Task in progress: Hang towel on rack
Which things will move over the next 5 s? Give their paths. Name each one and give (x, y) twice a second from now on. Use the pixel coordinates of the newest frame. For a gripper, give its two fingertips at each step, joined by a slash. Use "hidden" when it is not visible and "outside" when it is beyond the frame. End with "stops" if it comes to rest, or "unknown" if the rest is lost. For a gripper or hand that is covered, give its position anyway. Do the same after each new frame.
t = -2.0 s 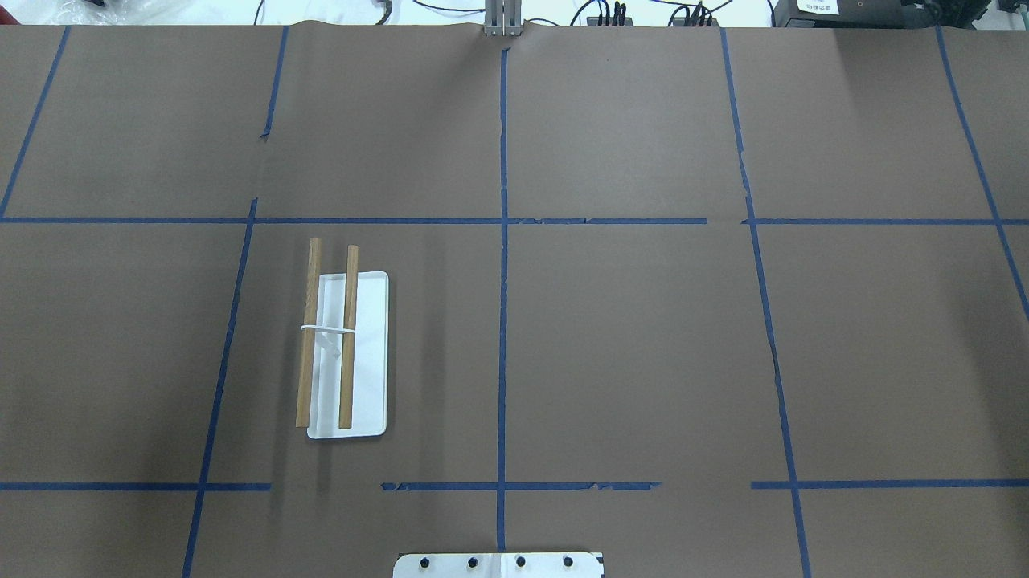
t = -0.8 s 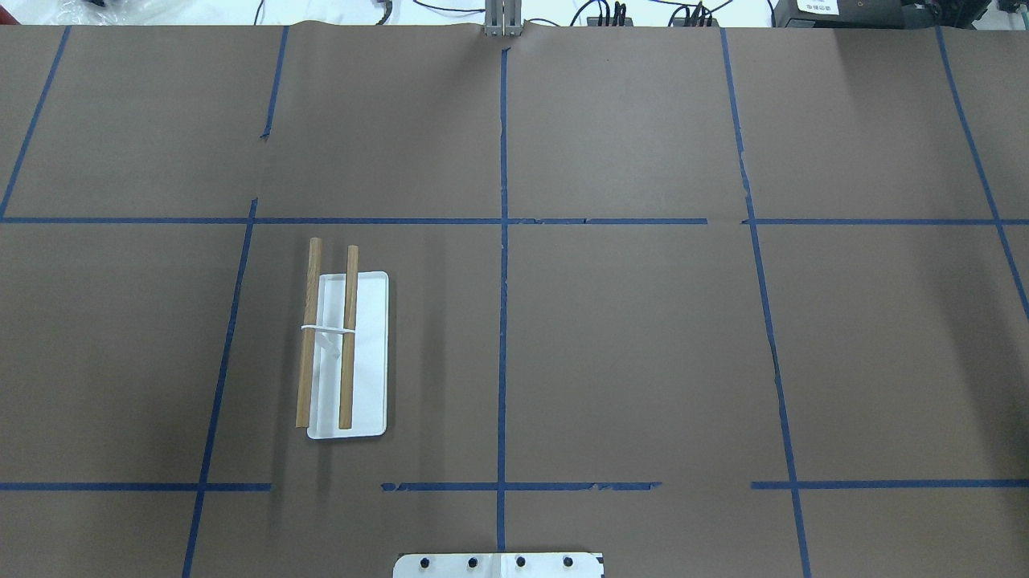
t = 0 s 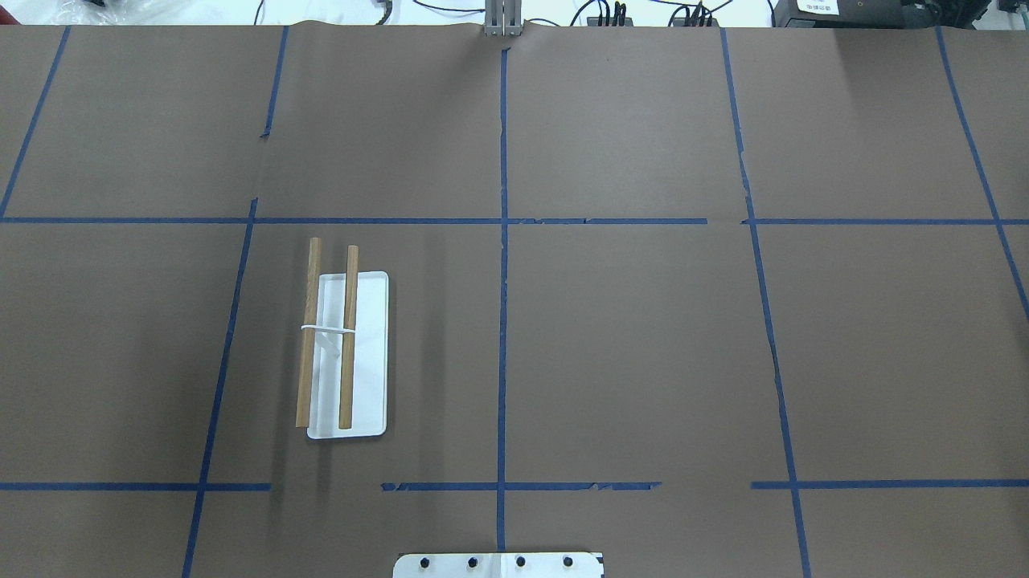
purple towel: hidden hidden hidden hidden hidden hidden hidden (959, 162) (779, 184) (617, 209) (524, 256)
robot's left gripper: outside outside outside outside outside outside outside outside (30, 69)/(84, 95) (251, 123)/(309, 114) (383, 159)/(418, 130)
robot's right gripper: outside outside outside outside outside outside outside (1023, 122)/(1025, 121) (826, 124)/(827, 123) (640, 159)/(642, 159) (537, 203)/(538, 202)

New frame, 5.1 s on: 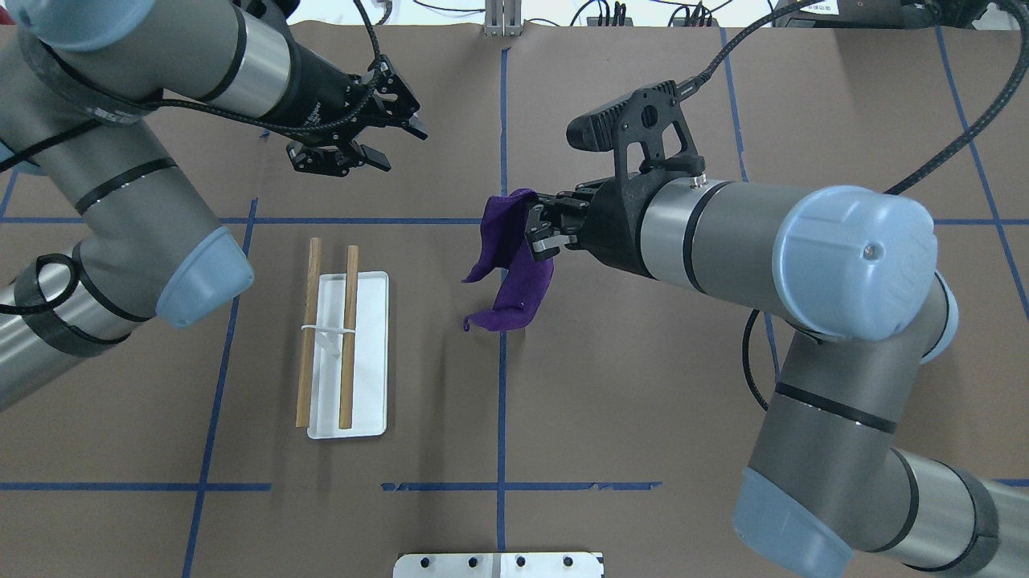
purple towel: (513, 262) (506, 259) (503, 263) (491, 262) (496, 266) (501, 271) (472, 280) (425, 290) (377, 307) (338, 327) (335, 329)
robot's left gripper: (390, 164)/(424, 135) (444, 219)/(478, 188) (475, 222)/(510, 190) (479, 230)/(511, 201) (499, 235)/(504, 231) (500, 233)/(501, 232) (479, 226)/(480, 225) (430, 236)/(431, 235) (343, 275)/(344, 275) (264, 314)/(265, 314) (248, 320)/(249, 320)
robot's right gripper: (532, 205)/(534, 204) (514, 210)/(516, 209) (509, 211)/(510, 210) (500, 209)/(502, 208) (500, 209)/(501, 208) (502, 218)/(506, 215) (525, 248)/(572, 220) (622, 212)/(678, 186) (726, 187)/(780, 160) (835, 196)/(886, 161) (876, 202)/(926, 165)

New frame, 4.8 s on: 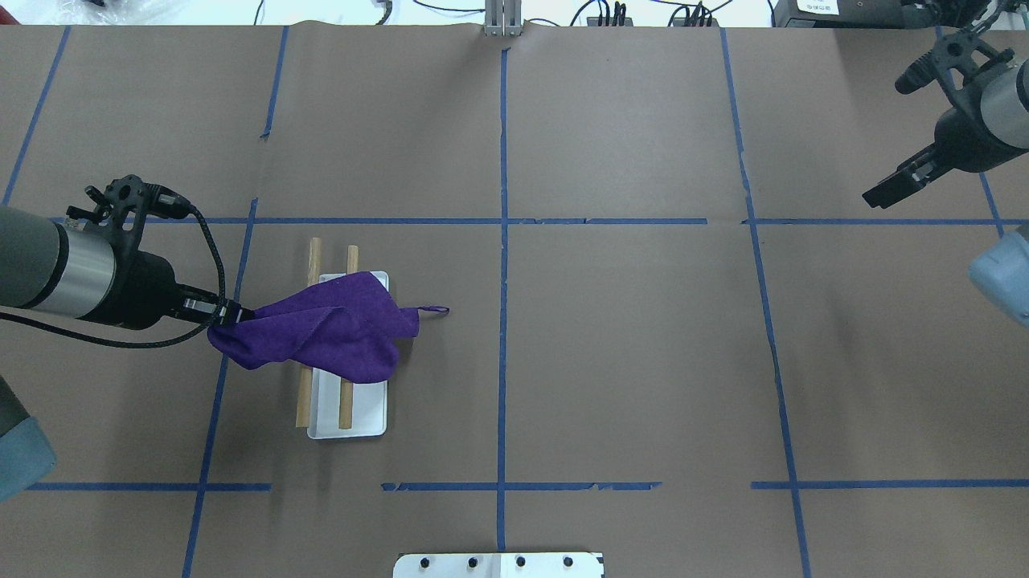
robot's left gripper: (251, 319)/(252, 319) (229, 313)/(251, 322) (103, 263)/(152, 285) outside/(5, 273) outside outside outside outside stops
robot's right gripper: (867, 200)/(917, 163) (888, 202)/(939, 168) (969, 203)/(1027, 177) outside outside outside outside stops

